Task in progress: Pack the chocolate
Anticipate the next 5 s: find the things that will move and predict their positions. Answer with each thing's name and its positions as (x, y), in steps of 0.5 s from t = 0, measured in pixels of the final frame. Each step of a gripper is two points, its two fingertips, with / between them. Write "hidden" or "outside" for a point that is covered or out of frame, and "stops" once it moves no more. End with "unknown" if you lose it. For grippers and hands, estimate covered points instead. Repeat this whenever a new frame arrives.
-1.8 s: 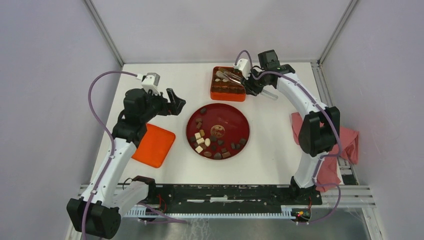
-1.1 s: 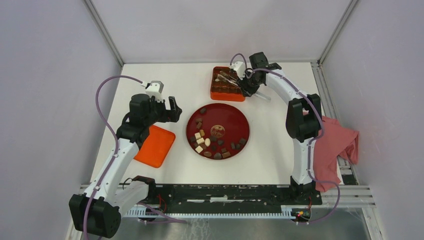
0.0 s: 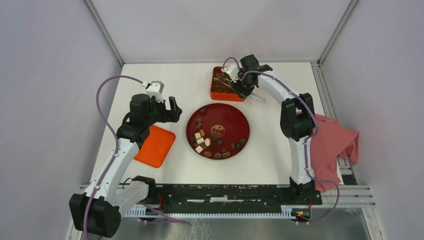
metal tongs: (240, 89) (240, 88) (242, 83) (249, 103) (250, 126) (250, 134) (250, 138) stops
robot's right gripper: (241, 97)/(243, 93) (240, 97)/(243, 93) (241, 93)/(244, 89) (247, 109)/(249, 105) (251, 136)/(251, 131) (254, 143)/(254, 137) stops

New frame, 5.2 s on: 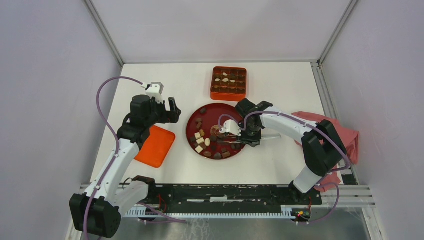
metal tongs: (248, 139) (248, 124) (248, 110) (246, 93) (246, 90) (247, 90) (247, 91) (247, 91) (248, 96) (250, 102) (253, 113)
dark chocolate piece: (220, 141) (220, 123) (219, 105) (220, 83) (222, 80) stops
robot's right gripper: (253, 146)/(252, 140) (252, 140)/(252, 134) (250, 122)/(252, 117) (246, 101)/(248, 97) (246, 100)/(249, 96) (246, 99)/(250, 95) (247, 100)/(250, 97) (246, 100)/(250, 96) (246, 100)/(250, 95) (247, 101)/(249, 97) (251, 126)/(252, 121)

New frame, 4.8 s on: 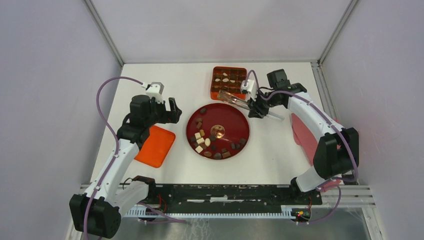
metal tongs: (251, 107) (257, 127) (254, 131) (250, 134) (248, 133) (249, 130) (249, 133) (247, 135) (244, 136) (242, 135) (240, 134)
robot's left gripper: (164, 110)/(181, 111) (179, 118)/(190, 116) (175, 121)/(186, 119) (178, 123)/(186, 118) (192, 120)/(201, 117) (191, 108)/(204, 109) (188, 105)/(203, 107) (187, 104)/(201, 107) (185, 107)/(199, 109) stops
robot's right gripper: (249, 115)/(250, 110) (256, 135)/(257, 129) (255, 138)/(256, 132) (251, 142)/(250, 136) (250, 140)/(250, 134) (250, 136)/(251, 130) (252, 141)/(252, 134) (250, 143)/(250, 137) (247, 144)/(247, 137) (244, 143)/(245, 137) (243, 143)/(243, 136)

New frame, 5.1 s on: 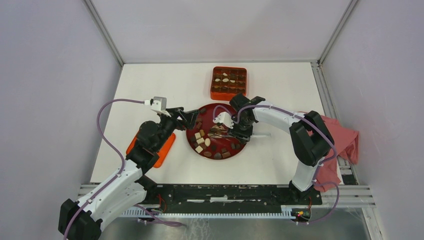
metal tongs: (240, 134) (240, 132) (247, 126) (254, 120) (261, 114) (263, 114) (264, 114) (267, 113) (270, 104) (271, 102) (273, 101)
orange chocolate box: (229, 84) (229, 84) (229, 84) (229, 84) (229, 84) (229, 84) (229, 84) (228, 86) (230, 86) (232, 84) (238, 84)
dark chocolate piece: (224, 82) (224, 82) (224, 82) (224, 82) (224, 82) (224, 82) (224, 82) (223, 84) (225, 85) (227, 83) (233, 82)
dark chocolate piece: (211, 135) (211, 132) (219, 122) (227, 111) (234, 101) (236, 100) (236, 101) (241, 98) (244, 87) (245, 85) (248, 85)
robot's left gripper: (184, 107)/(198, 109) (185, 109)/(199, 111) (188, 99)/(204, 100) (195, 87)/(210, 85) (205, 81)/(213, 80) (209, 87)/(214, 87) (211, 86)/(214, 85) (212, 86)/(212, 86) (213, 86)/(213, 86) (214, 85)/(214, 85) (221, 84)/(221, 84)
robot's right gripper: (242, 143)/(243, 137) (242, 140)/(243, 135) (249, 133)/(250, 129) (255, 128)/(257, 124) (259, 123)/(261, 119) (261, 123)/(263, 119) (261, 124)/(263, 120) (264, 122)/(267, 118) (266, 112)/(269, 109) (267, 111)/(270, 107) (270, 109)/(273, 106)

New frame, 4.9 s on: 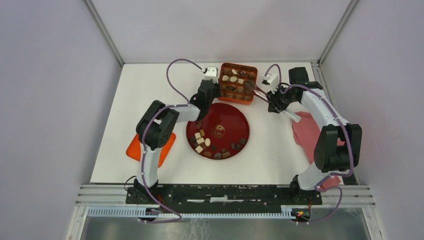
metal tongs: (272, 101) (276, 103) (279, 105) (282, 107) (280, 107) (279, 107) (279, 107) (270, 108) (251, 124) (238, 132) (232, 133)
orange chocolate box: (237, 84) (242, 87) (247, 91) (251, 93) stops
dark chocolate piece: (232, 82) (238, 85) (243, 88) (248, 90) stops
dark chocolate piece: (247, 85) (251, 87) (255, 89) (258, 91) (257, 93) (256, 93) (256, 93) (256, 93) (256, 93) hidden (256, 93)
robot's left gripper: (219, 84)/(219, 84) (225, 84)/(225, 84) (234, 85)/(234, 85) (234, 85)/(239, 86) (221, 82)/(229, 84) (209, 81)/(218, 83) (207, 82)/(217, 84) (202, 91)/(214, 94) (183, 98)/(199, 99) (172, 102)/(189, 102) (168, 106)/(184, 106)
robot's right gripper: (269, 110)/(272, 106) (276, 110)/(280, 106) (281, 110)/(285, 106) (278, 116)/(282, 112) (276, 116)/(279, 113) (275, 115)/(278, 112) (275, 115)/(278, 111) (270, 112)/(273, 108) (247, 135)/(248, 129) (238, 143)/(239, 139) (230, 142)/(232, 138)

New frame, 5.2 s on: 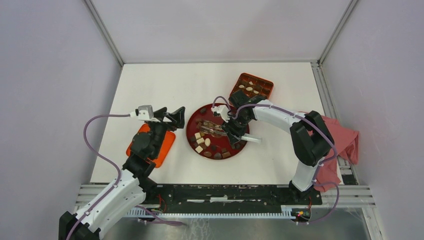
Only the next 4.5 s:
metal tongs: (231, 133) (230, 135) (229, 137) (230, 135) (234, 132) (275, 111) (288, 105) stops
light brown chocolate piece: (202, 133) (202, 132) (202, 132) (202, 130) (205, 126) (251, 94) (265, 89) (265, 92) stops
robot's right gripper: (231, 143)/(233, 138) (231, 146)/(233, 141) (231, 147)/(233, 142) (230, 145)/(232, 142) (235, 142)/(236, 138) (271, 116)/(274, 113) (285, 111)/(288, 108) (286, 115)/(289, 112) stops

